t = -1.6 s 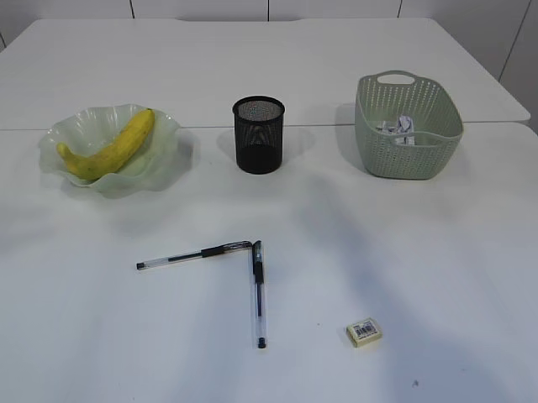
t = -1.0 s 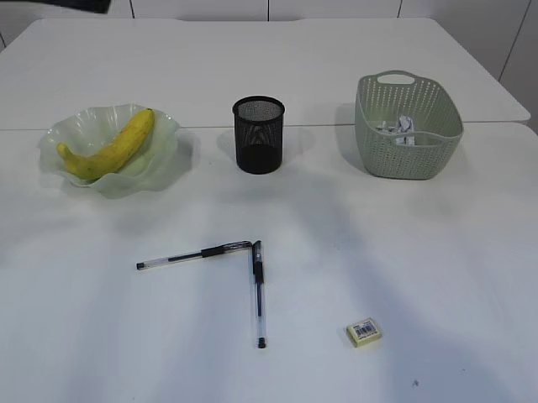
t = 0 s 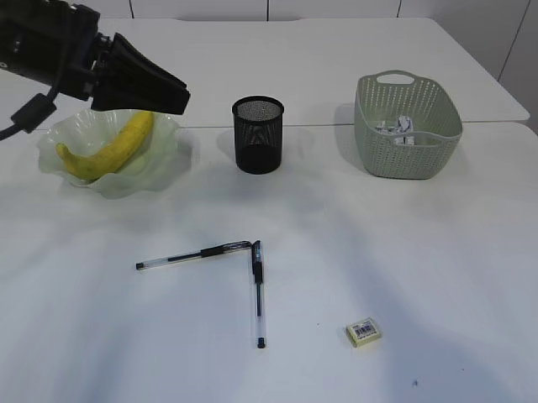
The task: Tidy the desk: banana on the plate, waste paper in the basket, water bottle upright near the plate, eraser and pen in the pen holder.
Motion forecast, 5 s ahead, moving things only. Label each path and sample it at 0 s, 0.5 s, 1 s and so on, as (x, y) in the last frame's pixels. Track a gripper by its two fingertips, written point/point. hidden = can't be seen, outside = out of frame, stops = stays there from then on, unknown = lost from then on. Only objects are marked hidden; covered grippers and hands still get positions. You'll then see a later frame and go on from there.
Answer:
robot's left gripper: (185, 93)/(188, 101) (102, 36)/(105, 40) outside outside outside (12, 68)/(10, 85) (1, 149)/outside outside/(4, 155) outside outside outside/(5, 123)

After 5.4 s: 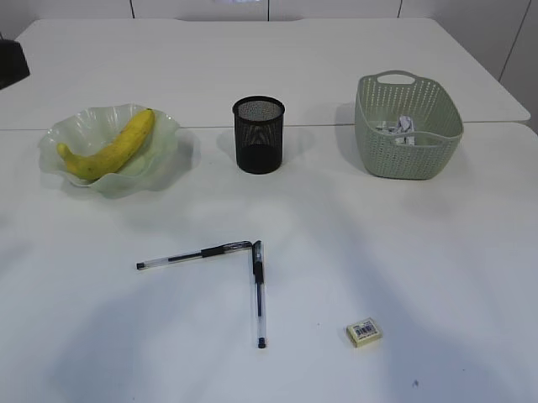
clear water bottle with green label: (244, 1) (234, 13) (207, 9) (167, 9) (136, 10) (116, 14) (105, 16) (102, 16) (99, 16) (100, 17) (109, 23)
robot's left gripper: outside/(14, 58) outside/(26, 3) (86, 15)/(79, 23) outside outside outside outside outside stops

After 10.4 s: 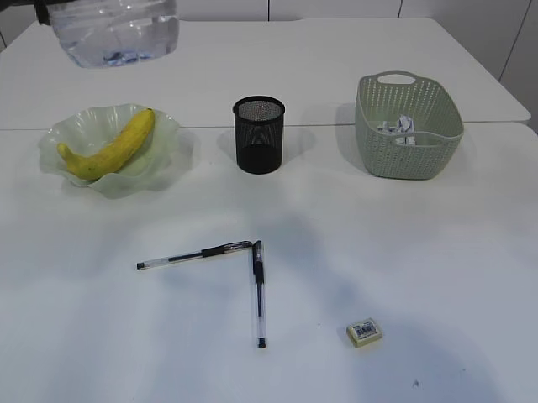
clear water bottle with green label: (113, 29) (113, 29) (113, 29) (114, 30) (114, 30) (114, 30) (114, 31) (115, 33) (117, 39) stops

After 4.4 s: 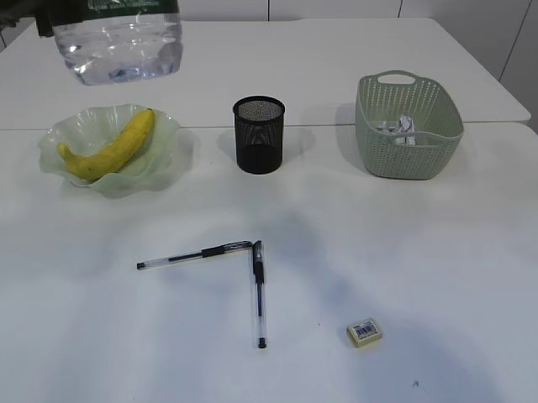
clear water bottle with green label: (117, 38) (116, 38) (111, 38) (95, 36) (79, 37) (69, 39) (59, 41) (52, 39) (38, 30) (24, 21) (20, 18)
robot's left gripper: outside outside outside outside outside (92, 3)/outside (82, 6)/outside (78, 2)/outside outside outside outside

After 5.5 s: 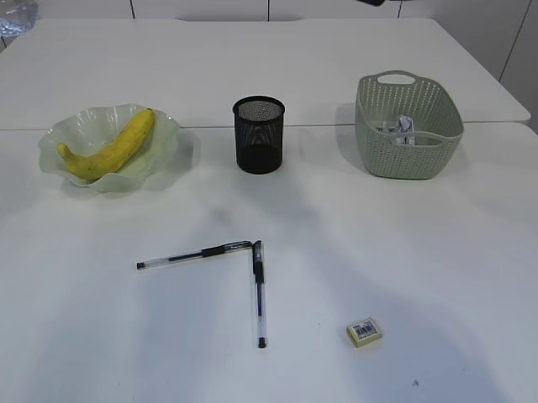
robot's right gripper: outside outside outside (420, 9)/outside (432, 30)/(472, 19) (437, 39)/(477, 27) stops

